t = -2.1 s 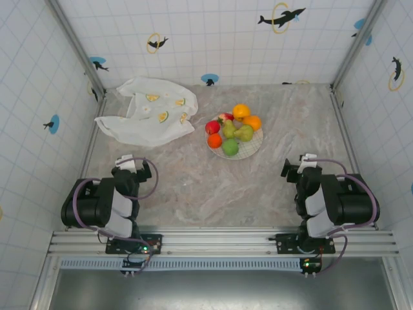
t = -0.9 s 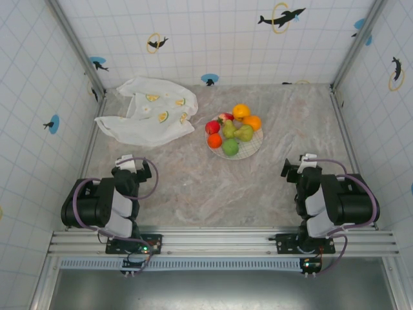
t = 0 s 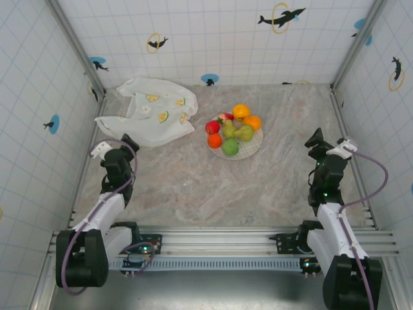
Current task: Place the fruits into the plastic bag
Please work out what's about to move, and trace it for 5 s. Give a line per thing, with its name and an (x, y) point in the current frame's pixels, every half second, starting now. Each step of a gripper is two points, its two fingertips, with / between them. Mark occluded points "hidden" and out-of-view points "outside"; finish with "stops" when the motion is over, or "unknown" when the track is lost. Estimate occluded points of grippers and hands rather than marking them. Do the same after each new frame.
white plastic bag with citrus print: (151, 114) (151, 114) (150, 113) (145, 106) (137, 88) (160, 112) (177, 136) (181, 143) (174, 144) (164, 142) (153, 134)
robot's left gripper: (111, 151)/(126, 135) (128, 156)/(141, 140) (136, 143)/(145, 134) (135, 119)/(135, 119) (131, 81)/(131, 81) (171, 112)/(171, 112) (167, 128)/(167, 128) (171, 132)/(171, 132) (155, 112)/(161, 115) (87, 97)/(116, 94) (101, 116)/(129, 111)
robot's right gripper: (319, 129)/(339, 143) (266, 120)/(286, 125) (250, 130)/(271, 132) (254, 130)/(275, 132) (254, 126)/(277, 123) (231, 113)/(250, 98) (203, 128)/(213, 108) (193, 133)/(195, 120) (195, 136)/(195, 136) (190, 133)/(190, 133) (167, 118)/(171, 122)

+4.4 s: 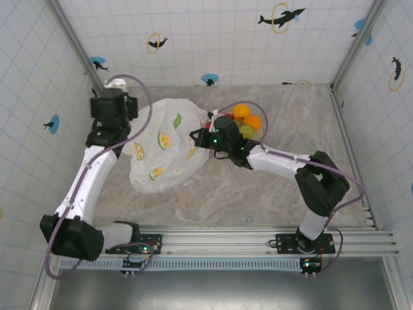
white plastic bag with citrus print: (166, 144) (155, 136) (145, 127) (144, 128) (146, 133) (155, 143) (156, 144) (157, 145) (166, 150) (173, 152) (175, 149)
robot's left gripper: (99, 98)/(128, 98) (97, 113)/(125, 107) (130, 130)/(153, 124) (135, 135)/(157, 128) (123, 137)/(145, 128) (146, 134)/(169, 132) (160, 131)/(180, 135) (164, 128)/(164, 128) (161, 124)/(161, 124) (165, 126)/(165, 126) (162, 129)/(162, 129)
robot's right gripper: (191, 134)/(191, 134) (172, 124)/(172, 125) (186, 126)/(199, 130) (181, 127)/(196, 125) (174, 161)/(186, 157) (176, 193)/(184, 182) (190, 186)/(200, 174) (212, 163)/(228, 156) (207, 164)/(223, 163) (201, 159)/(214, 160) (207, 152)/(207, 152)

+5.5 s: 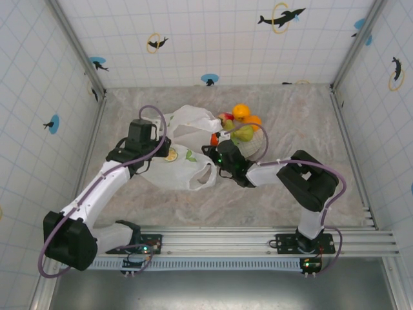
white plastic bag with citrus print: (177, 150) (179, 155) (181, 153) (175, 141) (167, 147) (167, 148) (169, 149) (170, 150) (174, 152) (178, 153) (180, 154)
round green fruit: (230, 147) (230, 147) (230, 147) hidden (230, 147) (230, 147) (230, 147) (231, 151) (225, 155) (209, 154) (199, 151)
robot's left gripper: (162, 141)/(170, 142) (165, 135)/(181, 136) (173, 137)/(180, 138) (164, 126)/(164, 126) (159, 133)/(159, 133) (162, 132)/(162, 132) (163, 132)/(163, 132) (164, 133)/(164, 133) (169, 135)/(169, 135) (176, 134)/(176, 134) (182, 140)/(182, 140)
robot's right gripper: (203, 147)/(203, 147) (197, 148)/(197, 148) (198, 147)/(198, 147) (202, 151)/(210, 150) (208, 156)/(224, 148) (222, 151)/(243, 145) (219, 150)/(238, 142) (226, 151)/(238, 146) (213, 167)/(223, 161) (196, 164)/(205, 159) (190, 148)/(200, 151)

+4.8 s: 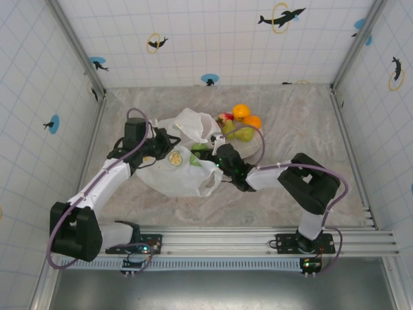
white plastic bag with citrus print: (179, 154) (180, 153) (181, 154) (176, 153) (171, 153) (166, 152) (165, 152) (165, 152) (168, 153) (175, 154) (183, 155)
small red-orange tangerine: hidden (215, 141) hidden (215, 141) (215, 141) (215, 141) (215, 141) (215, 141) (216, 152) (211, 159) (207, 160)
robot's left gripper: (180, 140)/(180, 140) (184, 140)/(184, 140) (183, 140)/(183, 140) (175, 138)/(175, 138) (168, 138)/(168, 138) (163, 136)/(163, 136) (163, 136)/(163, 136) (163, 135)/(163, 135) (165, 134)/(165, 134) (177, 135)/(177, 135) (184, 137)/(184, 137)
robot's right gripper: (192, 151)/(202, 151) (183, 149)/(194, 155) (183, 148)/(194, 152) (196, 155)/(209, 152) (213, 150)/(226, 144) (210, 143)/(227, 138) (205, 142)/(221, 136) (208, 143)/(218, 139) (219, 155)/(227, 151) (198, 162)/(204, 159) (205, 152)/(212, 150)

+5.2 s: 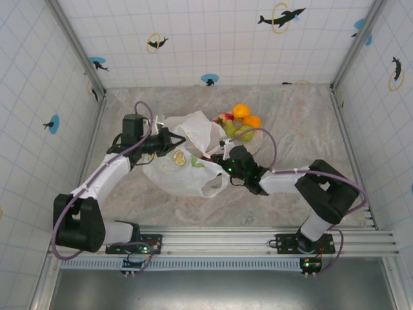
white plastic bag with citrus print: (185, 156) (183, 157) (178, 157) (178, 157) (176, 156) (177, 156) (178, 154) (178, 149) (177, 146) (180, 149) (180, 149)
small red-orange tangerine: (206, 160) (197, 156) hidden (195, 158) hidden hidden hidden hidden (187, 167) (188, 169) hidden
robot's left gripper: (185, 140)/(185, 140) (188, 143)/(188, 143) (189, 142)/(189, 142) (181, 141)/(181, 141) (177, 140)/(177, 140) (178, 141)/(178, 141) (178, 140)/(178, 140) (169, 130)/(169, 130) (163, 126)/(163, 126) (168, 130)/(168, 130) (167, 129)/(167, 129)
robot's right gripper: (203, 158)/(210, 157) (192, 152)/(200, 155) (177, 147)/(187, 153) (190, 156)/(202, 156) (210, 158)/(224, 154) (216, 164)/(227, 164) (209, 159)/(212, 159) (205, 149)/(205, 149) (206, 153)/(207, 153) (218, 144)/(231, 143) (236, 134)/(256, 132)

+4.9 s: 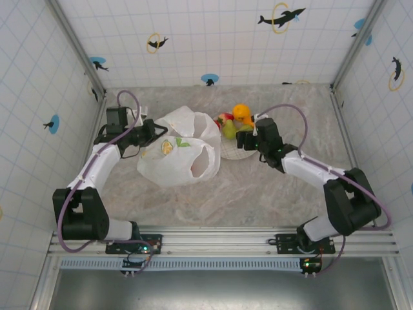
yellow-green pear: (245, 133) hidden hidden hidden hidden hidden hidden (238, 147) (215, 158) hidden hidden
orange: (252, 123) hidden hidden hidden hidden hidden hidden (242, 129) stops
robot's left gripper: (167, 130)/(167, 130) (167, 129)/(167, 129) (167, 128)/(167, 128) (168, 130)/(168, 130) (168, 131)/(168, 131) (169, 132)/(169, 132) (169, 133)/(169, 133) (170, 134)/(170, 134) (171, 132)/(171, 132) (177, 136)/(177, 136) (177, 136)/(177, 136)
robot's right gripper: (237, 134)/(256, 133) (234, 136)/(254, 129) (234, 139)/(253, 128) (234, 141)/(252, 128) (236, 141)/(252, 128) (238, 143)/(252, 130) (240, 142)/(251, 133) (239, 151)/(250, 145) (208, 162)/(217, 155) (182, 162)/(190, 157) (171, 154)/(182, 152)

